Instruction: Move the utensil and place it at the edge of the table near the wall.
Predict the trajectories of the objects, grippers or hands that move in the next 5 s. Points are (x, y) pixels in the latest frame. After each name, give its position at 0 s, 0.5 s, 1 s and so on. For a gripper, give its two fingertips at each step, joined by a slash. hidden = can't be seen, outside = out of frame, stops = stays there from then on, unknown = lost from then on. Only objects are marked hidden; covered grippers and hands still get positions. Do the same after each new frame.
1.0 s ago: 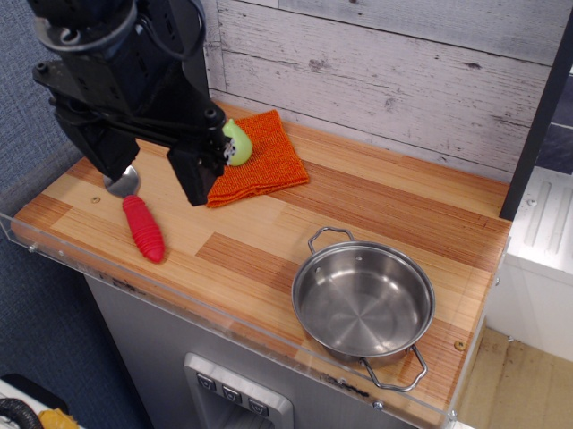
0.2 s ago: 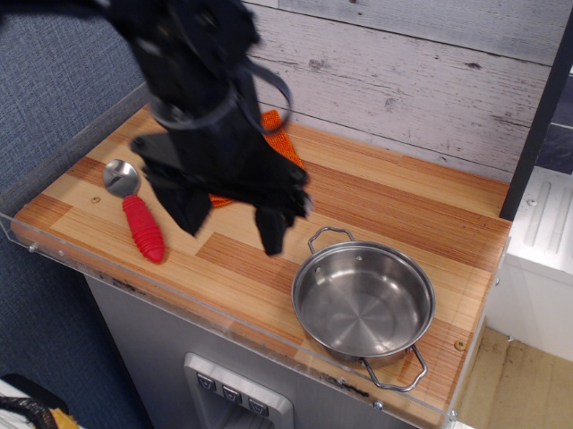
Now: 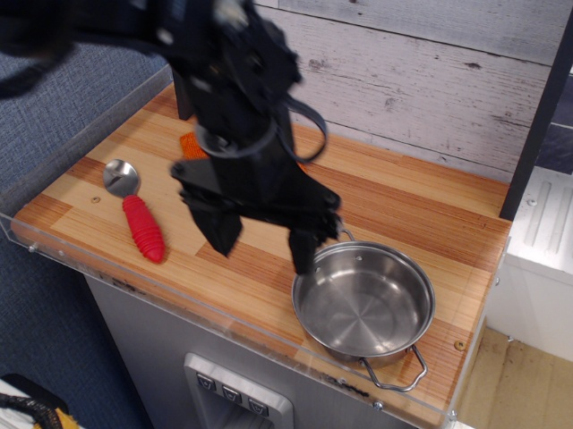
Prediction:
stainless steel pot: (364, 305) (364, 305) (364, 305) (364, 304) (364, 298) (373, 250) (369, 198) (363, 183) (360, 173) (365, 172) (365, 172)
black robot gripper: (225, 256)/(304, 273) (250, 291)/(321, 307) (254, 310)/(321, 322) (285, 312)/(311, 317) (288, 304)/(307, 308) (297, 269)/(314, 271) (305, 227)/(319, 223) (308, 211)/(323, 205) (309, 199)/(323, 191) (308, 193)/(331, 182) (283, 164)/(341, 146)

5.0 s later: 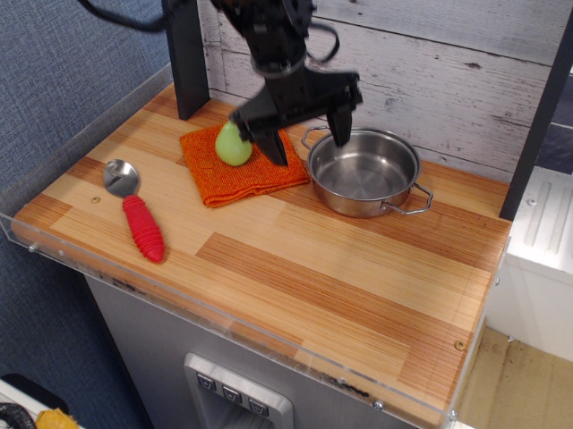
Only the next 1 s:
black robot gripper: (283, 164)/(341, 146) (234, 132)/(306, 129) (183, 83)/(252, 89)

